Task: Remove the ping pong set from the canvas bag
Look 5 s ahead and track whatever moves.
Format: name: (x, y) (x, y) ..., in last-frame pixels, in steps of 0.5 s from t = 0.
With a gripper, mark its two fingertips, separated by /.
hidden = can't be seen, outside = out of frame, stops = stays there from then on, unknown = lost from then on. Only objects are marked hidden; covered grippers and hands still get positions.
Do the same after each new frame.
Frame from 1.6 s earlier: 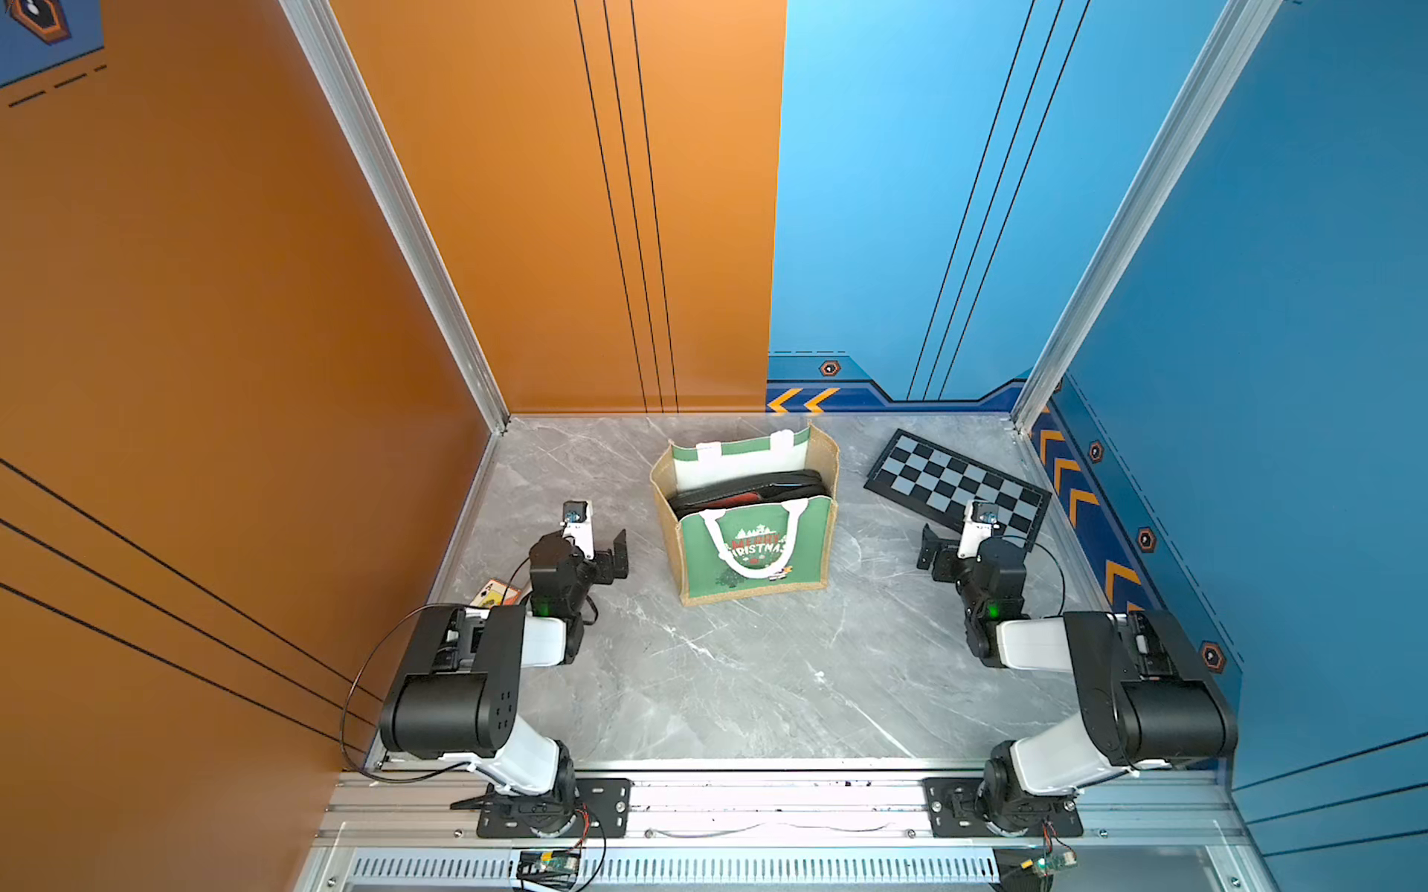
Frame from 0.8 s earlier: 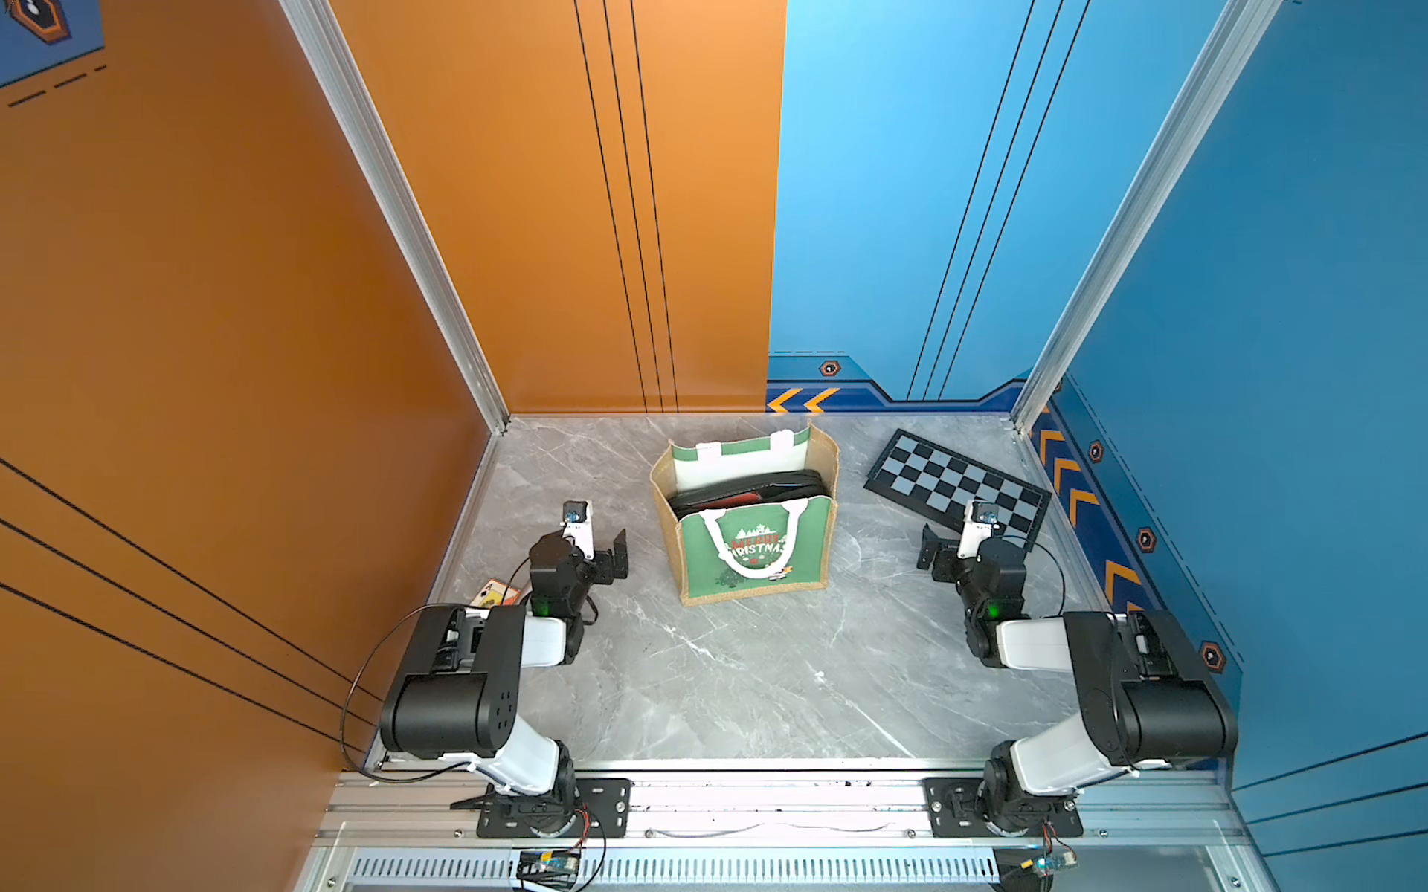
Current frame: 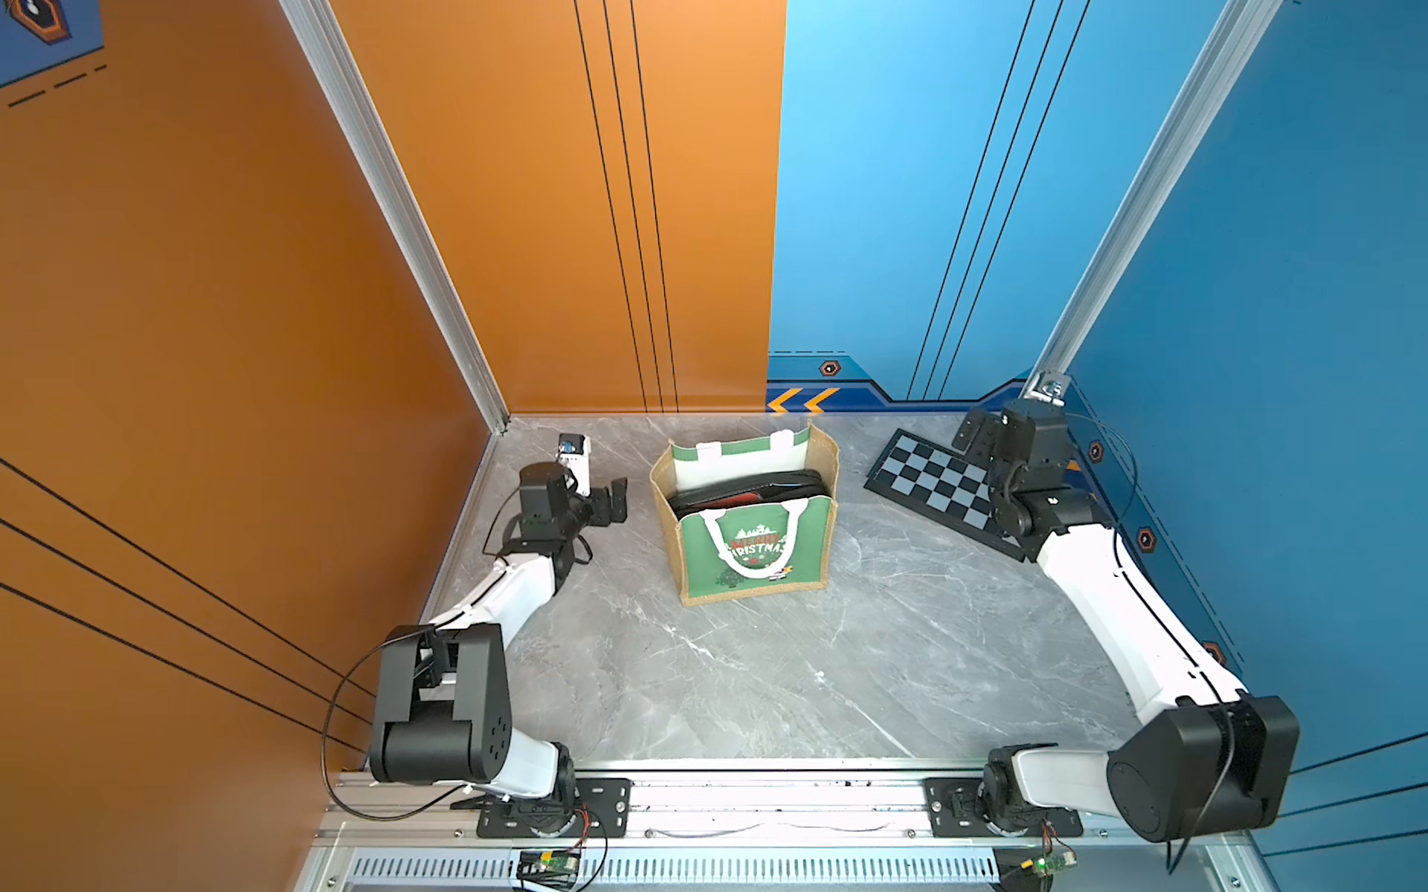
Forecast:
robot's left gripper: (575, 479)/(626, 483) (614, 431)/(662, 433) (647, 448)/(693, 448) (631, 444)/(682, 447) (637, 508)/(685, 500) (655, 510)/(690, 506) (667, 490)/(667, 490) (674, 482)/(674, 482) (673, 476)/(674, 476) (683, 459)/(683, 459) (681, 458)/(682, 458)
robot's right gripper: (977, 415)/(1041, 438) (837, 406)/(891, 398) (773, 463)/(808, 444) (778, 475)/(813, 453) (776, 494)/(808, 471) (783, 500)/(808, 480) (757, 546)/(778, 525) (744, 490)/(767, 468) (757, 493)/(779, 473) (759, 499)/(776, 480) (768, 486)/(769, 485)

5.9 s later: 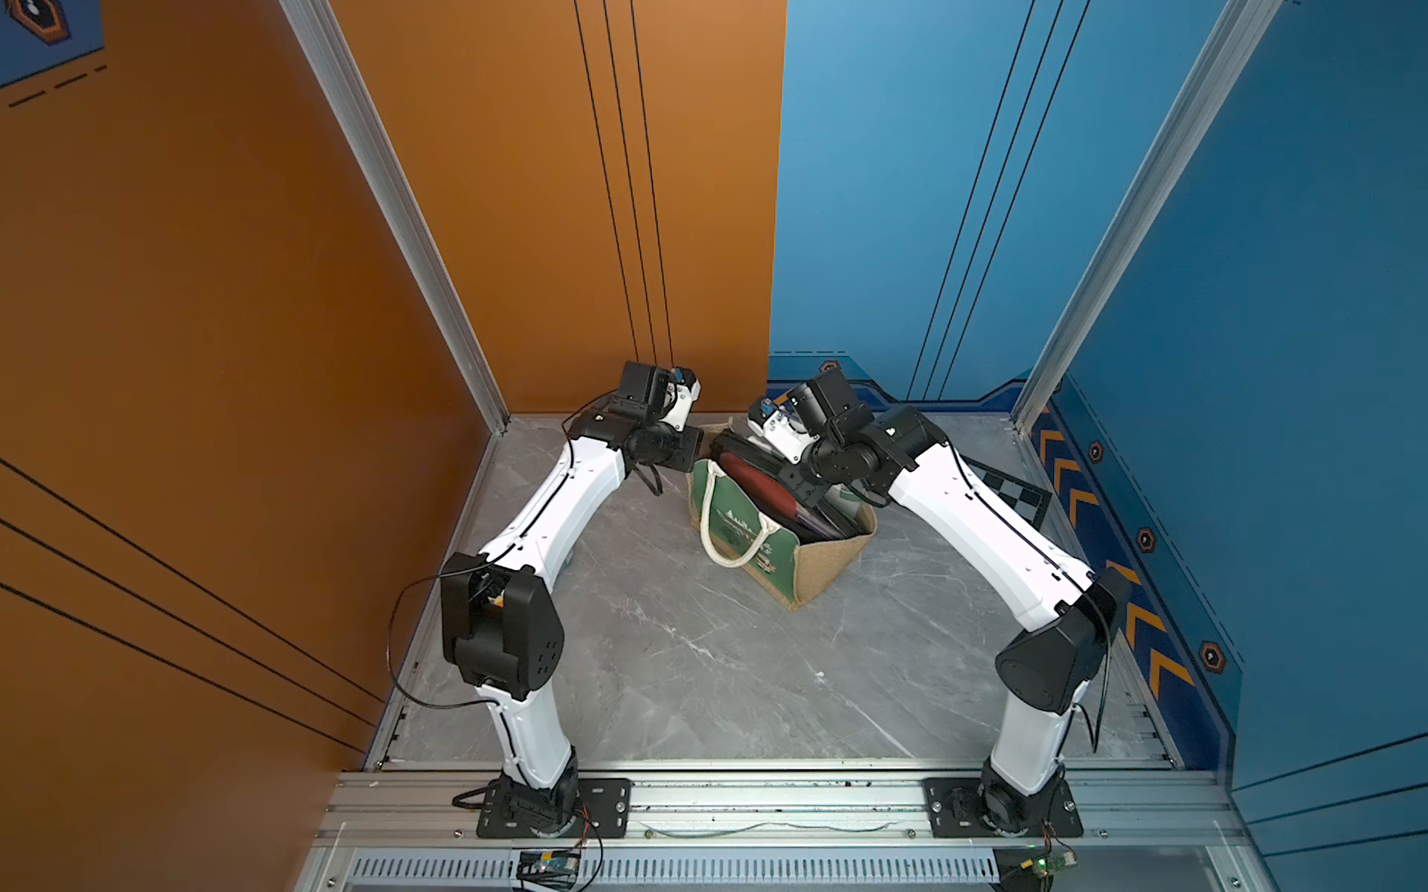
green canvas tote bag: (779, 513) (759, 494) (737, 478) (738, 469) (739, 464) (739, 465) (749, 466) (750, 466) (777, 481) (762, 475) (763, 481)
ping pong paddle set in black case: (783, 493) (790, 453) (795, 430) (765, 548) (719, 601) (685, 607) (664, 629) (656, 637) stops
robot's left gripper: (692, 447)/(693, 447) (691, 431)/(692, 432) (655, 421)/(656, 421) (655, 418)/(655, 418) (657, 419)/(657, 419) (658, 420)/(658, 420) (671, 430)/(671, 430) (670, 432)/(671, 432) (706, 442)/(707, 442) (691, 427)/(691, 427) (694, 449)/(694, 449)
robot's right gripper: (790, 472)/(791, 471) (807, 437)/(807, 437) (829, 404)/(830, 404) (774, 501)/(775, 500) (714, 568)/(715, 568) (695, 562)/(695, 563) (714, 609)/(716, 610) (709, 598)/(733, 600) (737, 428)/(760, 424) (779, 475)/(798, 472) (733, 570)/(752, 559)

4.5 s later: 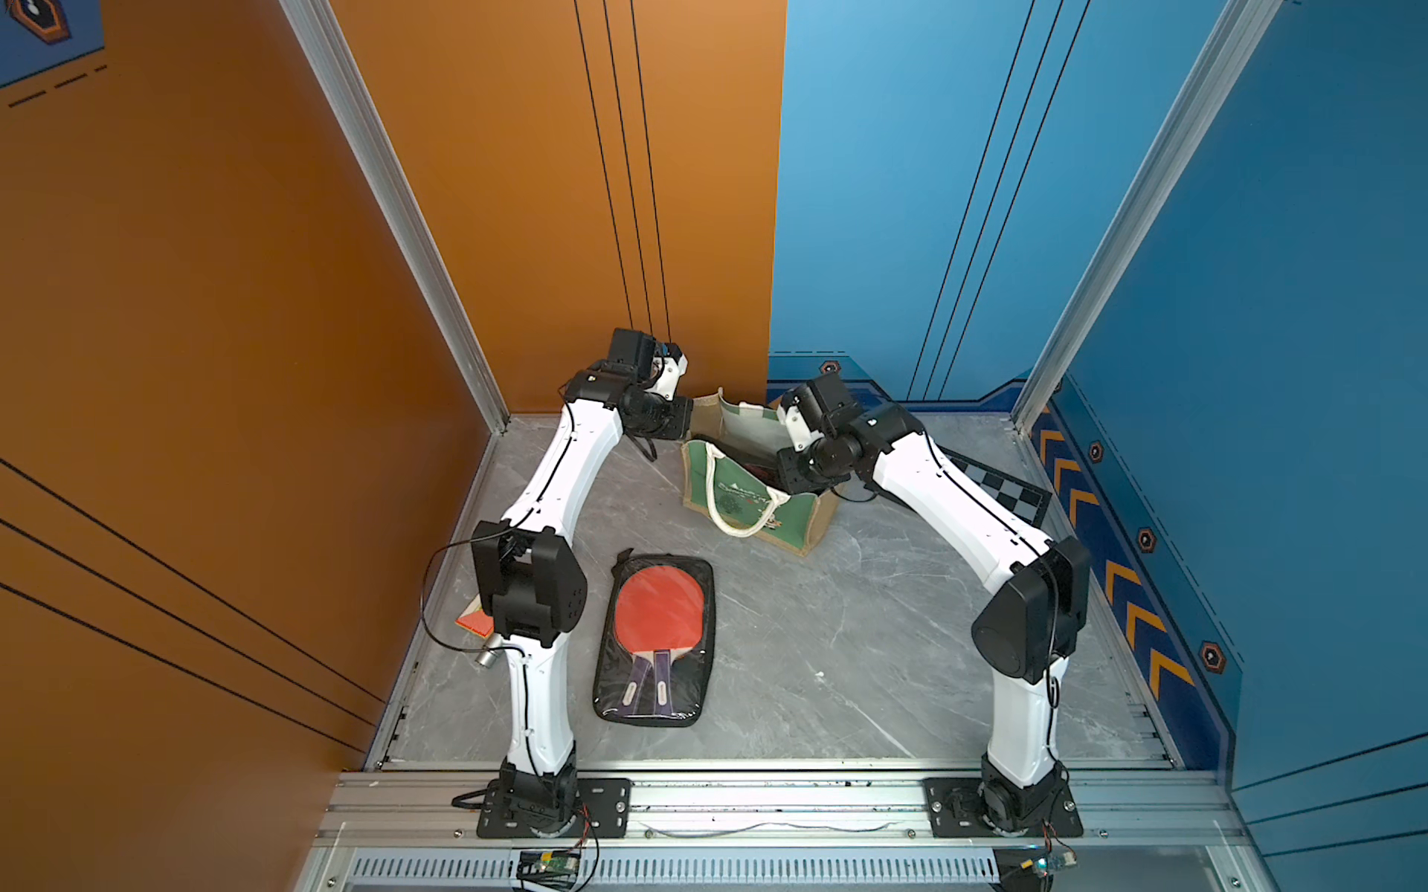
robot's left gripper: (689, 426)/(690, 426) (694, 449)/(694, 449) (690, 456)/(690, 456) (688, 469)/(688, 469) stops
robot's right gripper: (777, 482)/(796, 478) (735, 567)/(755, 555) (751, 485)/(779, 473) (747, 501)/(773, 495) (739, 482)/(766, 474) (750, 522)/(778, 509) (757, 490)/(786, 480) (754, 529)/(779, 509) (769, 517)/(788, 498) (767, 505)/(785, 489) (776, 496)/(777, 494)

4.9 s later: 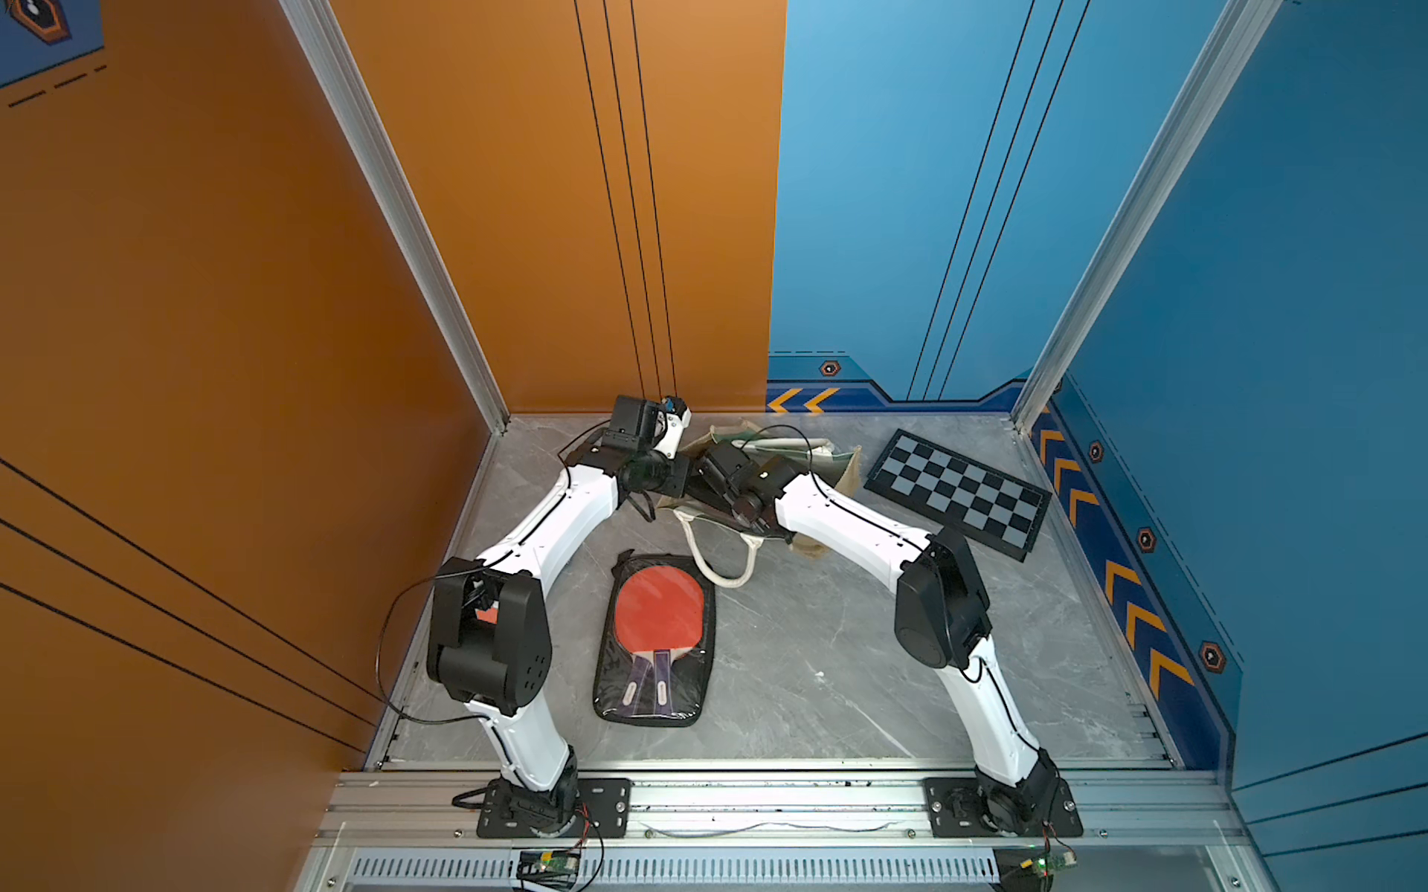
green canvas tote bag: (765, 491) (763, 488) (765, 479) (762, 474) (761, 468) stops
ping pong paddle set in black case: (754, 491) (759, 482) (783, 444) (904, 392) (946, 446) (870, 613) (797, 609) (781, 642) (773, 650) (770, 637) (772, 634)
robot's left gripper: (686, 473)/(687, 473) (686, 447)/(687, 447) (691, 435)/(691, 435) (685, 438)/(685, 438) stops
robot's right gripper: (777, 495)/(778, 494) (770, 480)/(774, 476) (796, 453)/(801, 450) (929, 395)/(932, 395) (967, 454)/(969, 455) (884, 605)/(886, 606) (813, 605)/(815, 606) (795, 648)/(796, 649) (798, 664)/(799, 665) (800, 654)/(808, 658) (806, 640)/(831, 649)

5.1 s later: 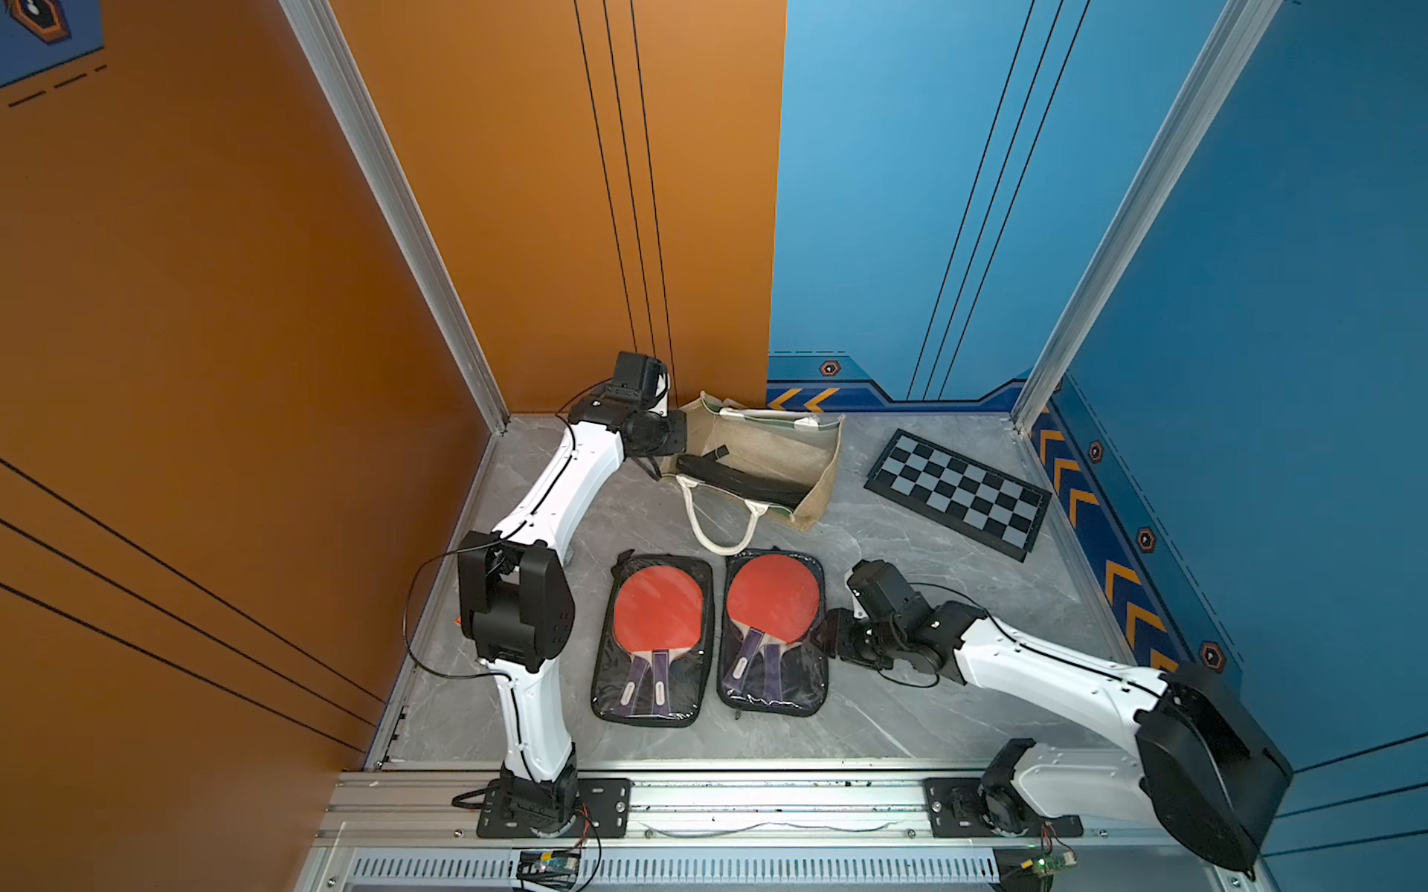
ping pong paddle set in black case: (741, 482) (742, 484) (743, 488) (743, 489) (743, 492) (743, 495) (752, 482) (763, 466) (774, 451) (849, 484) (924, 517)
robot's right gripper: (812, 639)/(838, 646) (764, 491)/(788, 485) (743, 497)/(763, 487) (747, 480)/(770, 472) (743, 507)/(764, 493) (746, 518)/(766, 492) (751, 490)/(754, 484) (751, 479)/(754, 475) (780, 451)/(784, 446) (939, 382)/(944, 381) (948, 511)/(952, 513)

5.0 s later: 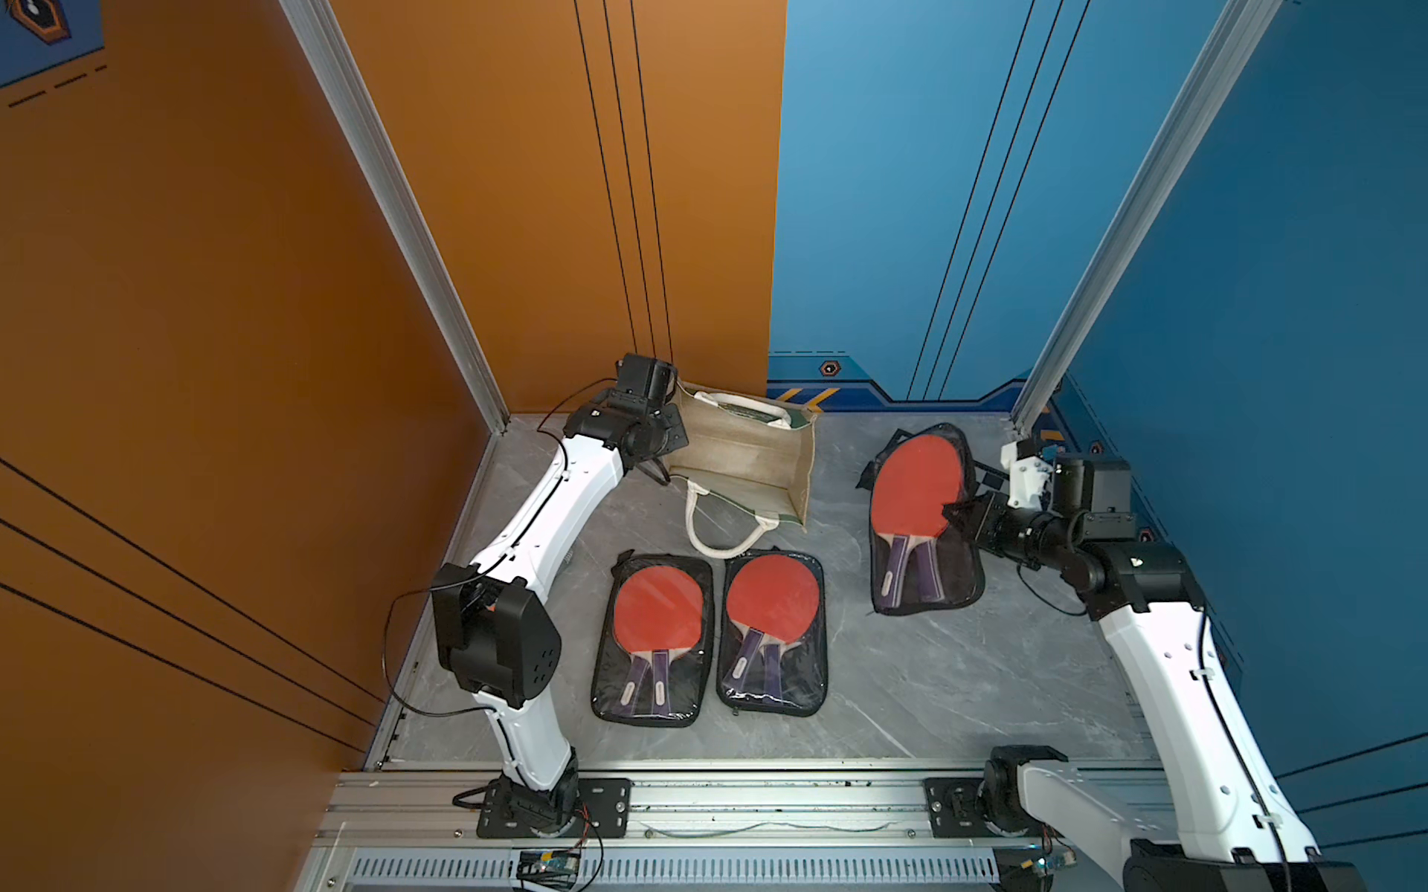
ping pong paddle set in black case: (924, 517) (913, 549) (903, 581) (892, 609) (882, 620) (879, 628) stops
robot's left gripper: (662, 435)/(662, 435) (662, 437)/(662, 437) (658, 441)/(658, 441) (662, 440)/(662, 440) (661, 440)/(661, 439) (670, 445)/(671, 445) (676, 439)/(677, 439) (673, 446)/(691, 433) (657, 435)/(688, 420) (620, 432)/(679, 432) (561, 508)/(618, 507)
robot's right gripper: (948, 511)/(952, 513) (918, 595)/(922, 598) (908, 595)/(912, 597) (921, 602)/(925, 605) (905, 611)/(909, 613) (916, 623)/(946, 635) (829, 547)/(853, 555) (809, 504)/(830, 515) (805, 476)/(826, 488) (871, 450)/(910, 459) (919, 482)/(962, 490)

